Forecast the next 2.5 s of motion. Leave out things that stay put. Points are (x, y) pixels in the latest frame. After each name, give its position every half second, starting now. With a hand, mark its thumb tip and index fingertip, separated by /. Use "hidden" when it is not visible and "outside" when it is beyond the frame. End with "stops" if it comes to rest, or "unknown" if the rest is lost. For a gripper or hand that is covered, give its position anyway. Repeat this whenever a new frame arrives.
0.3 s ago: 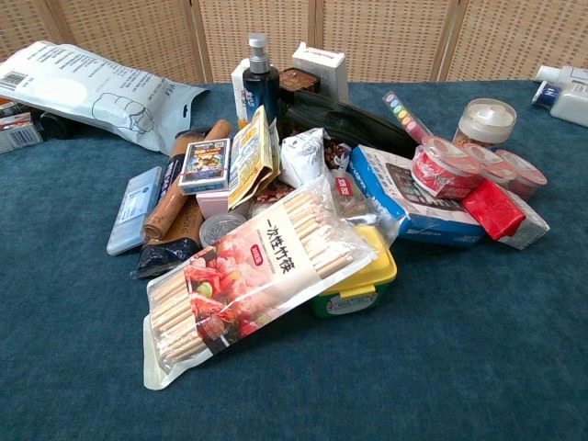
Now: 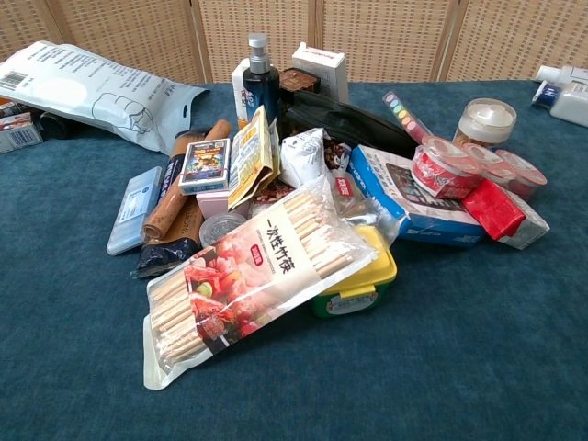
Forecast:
pack of pink tubs: (478, 170) (478, 170) (478, 170) (478, 172) (497, 185) (528, 129)
red and white carton: (505, 214) (505, 214) (505, 214) (506, 215) (524, 251) (524, 252)
blue calculator box: (417, 197) (417, 197) (417, 197) (414, 192) stops
right robot hand: outside outside (512, 215)/(480, 119) (467, 217)/(442, 129) (451, 210)/(450, 145) (483, 161)/(487, 81)

